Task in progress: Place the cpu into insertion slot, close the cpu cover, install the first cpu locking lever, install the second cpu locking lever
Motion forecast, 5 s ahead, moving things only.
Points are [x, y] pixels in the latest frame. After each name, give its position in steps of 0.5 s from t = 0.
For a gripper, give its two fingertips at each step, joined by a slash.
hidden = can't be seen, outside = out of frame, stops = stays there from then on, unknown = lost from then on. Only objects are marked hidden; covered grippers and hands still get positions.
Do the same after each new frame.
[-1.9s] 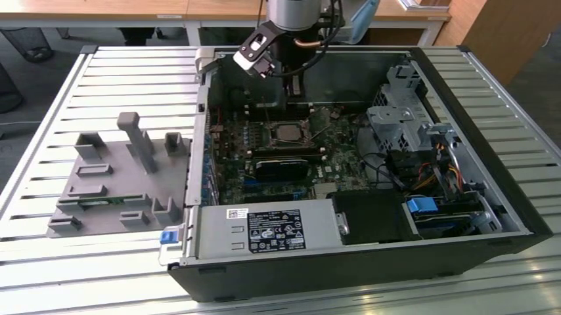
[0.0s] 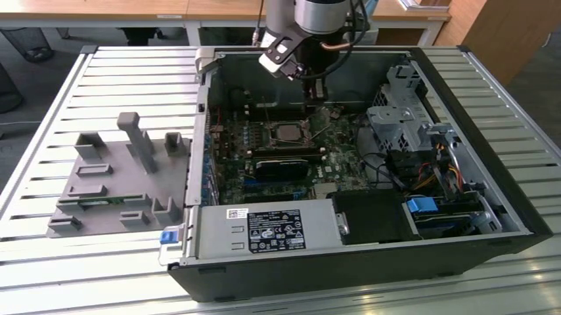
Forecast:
gripper: [313, 125]/[313, 125] [320, 124]/[320, 124] [324, 124]/[324, 124] [328, 123]/[328, 123] [331, 122]/[331, 122] [335, 122]/[335, 122] [337, 122]/[337, 122] [340, 121]/[340, 121] stops

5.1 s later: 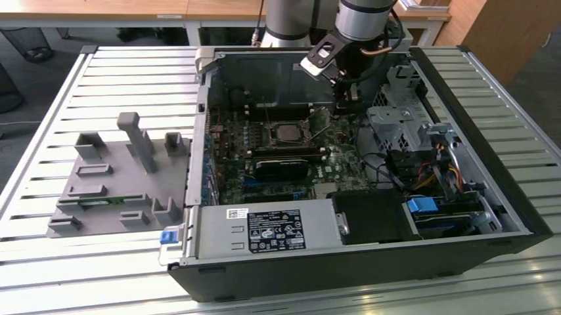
metal CPU socket cover: [319, 121] [319, 121] [319, 121] [318, 120] [316, 120] [314, 119] [311, 119] [309, 118] [306, 118] [297, 120] [291, 128]
gripper: [342, 124]/[342, 124] [342, 125]/[342, 125] [342, 126]/[342, 126] [339, 127]/[339, 127] [336, 127]/[336, 127] [332, 128]/[332, 128] [327, 129]/[327, 129] [323, 130]/[323, 130] [319, 131]/[319, 131] [316, 132]/[316, 132] [313, 133]/[313, 133]

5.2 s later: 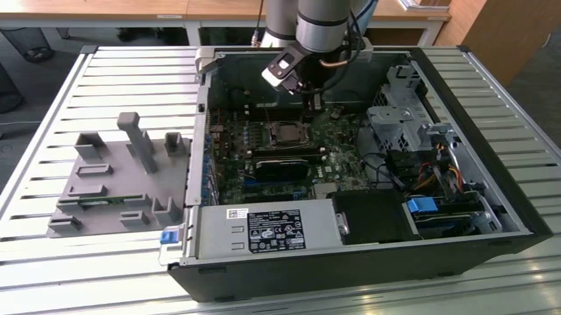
gripper: [311, 134]/[311, 134] [305, 135]/[304, 135] [301, 137]/[301, 136] [297, 138]/[297, 138] [291, 140]/[291, 140] [287, 142]/[287, 141] [285, 143]/[285, 143] stops

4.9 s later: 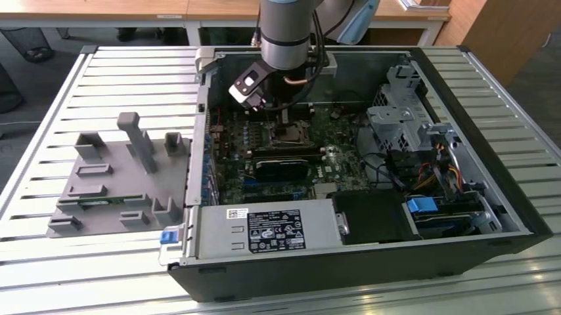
gripper: [285, 147]/[285, 146] [289, 147]/[289, 147] [290, 145]/[290, 145] [290, 142]/[290, 142] [291, 142]/[291, 141] [294, 141]/[294, 141] [296, 141]/[296, 141] [296, 141]/[296, 141] [296, 140]/[296, 139] [296, 137]/[296, 137] [297, 132]/[297, 132]

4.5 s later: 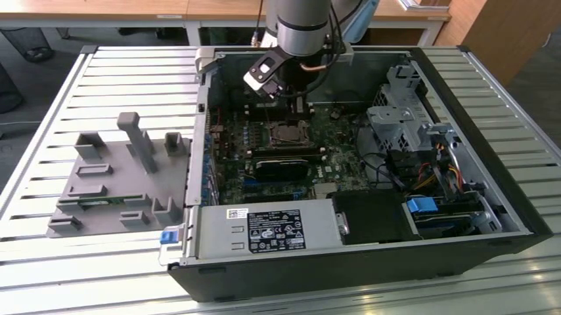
gripper: [296, 137]/[296, 137] [297, 132]/[297, 132] [297, 127]/[297, 127] [297, 122]/[297, 122] stops

